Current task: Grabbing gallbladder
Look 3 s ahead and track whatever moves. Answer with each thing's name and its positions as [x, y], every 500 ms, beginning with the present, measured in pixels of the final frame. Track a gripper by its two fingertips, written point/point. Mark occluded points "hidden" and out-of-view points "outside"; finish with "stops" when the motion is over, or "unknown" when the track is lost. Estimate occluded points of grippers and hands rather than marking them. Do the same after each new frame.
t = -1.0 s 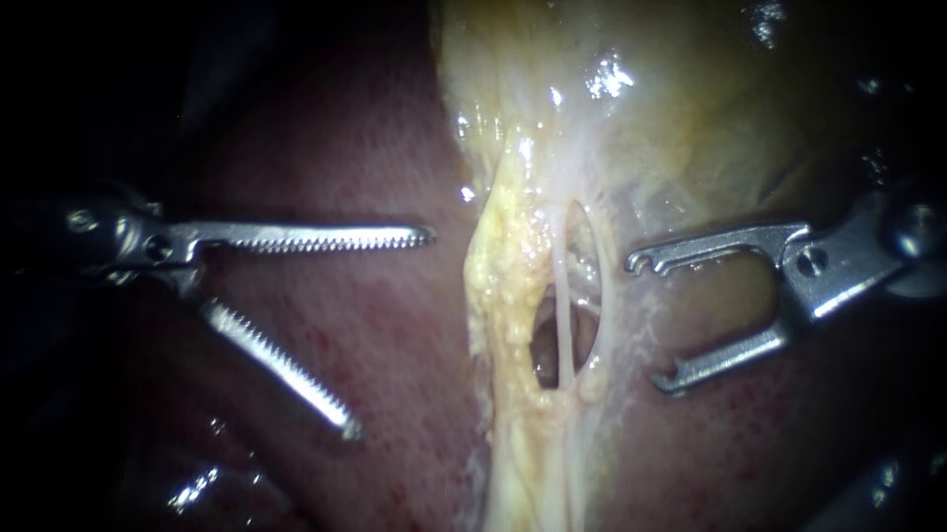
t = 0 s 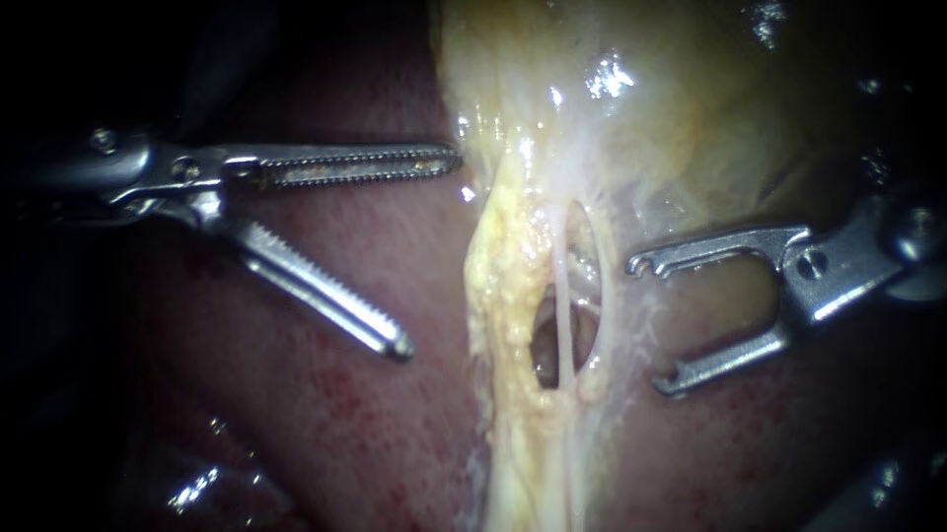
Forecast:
left gripper: [460, 158]/[410, 353] [494, 191]/[468, 341] [503, 214]/[488, 322] [492, 195]/[487, 286] [480, 162]/[482, 260] [489, 184]/[491, 251] [503, 220]/[504, 245]

